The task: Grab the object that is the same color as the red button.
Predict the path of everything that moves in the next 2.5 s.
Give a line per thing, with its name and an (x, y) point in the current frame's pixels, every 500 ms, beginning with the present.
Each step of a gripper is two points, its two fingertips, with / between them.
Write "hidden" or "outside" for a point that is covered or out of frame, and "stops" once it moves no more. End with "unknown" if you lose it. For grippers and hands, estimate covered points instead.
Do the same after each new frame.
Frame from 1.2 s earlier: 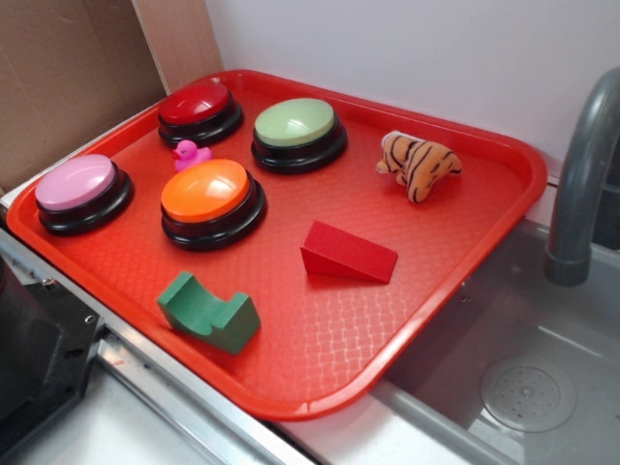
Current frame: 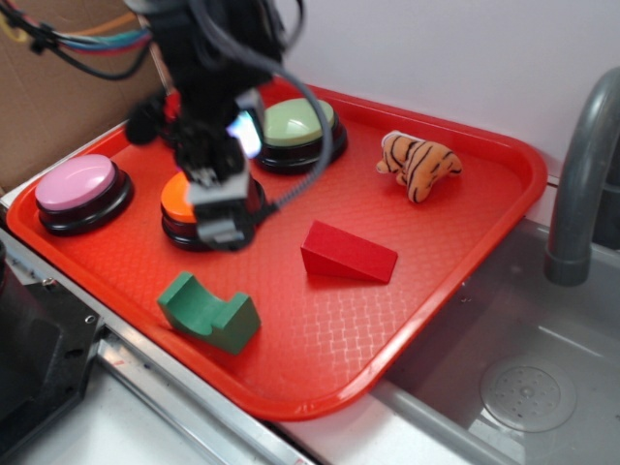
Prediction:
red wedge block: (347, 254) (347, 254) (347, 254) (347, 254) (320, 232) (251, 139)
robot's right gripper: (254, 154)/(246, 223) (289, 187)/(283, 252) (339, 218)/(314, 273) (370, 252)/(332, 301) (336, 246)/(313, 288) (250, 137)/(256, 179)

